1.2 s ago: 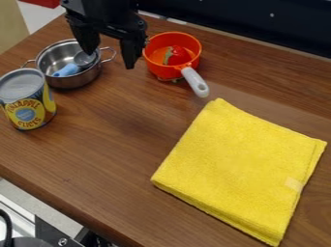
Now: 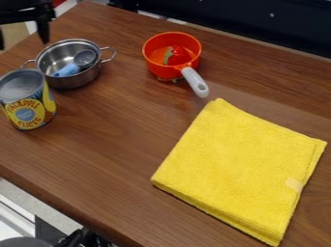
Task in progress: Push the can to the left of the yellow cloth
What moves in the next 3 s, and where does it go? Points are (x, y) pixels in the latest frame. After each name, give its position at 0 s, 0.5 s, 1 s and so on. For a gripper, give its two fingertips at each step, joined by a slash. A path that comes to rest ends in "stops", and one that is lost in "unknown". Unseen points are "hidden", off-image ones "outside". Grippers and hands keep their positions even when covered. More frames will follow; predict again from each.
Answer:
pineapple slices can: (27, 99) (27, 99) (27, 99) (30, 101) (46, 109) (76, 127) (103, 147)
black robot gripper: (1, 50)/(46, 44) (0, 66)/(16, 47) (0, 84)/(6, 58) (0, 98)/(20, 71) (12, 108)/(41, 80) (40, 126)/(71, 95) (65, 147)/(99, 113)

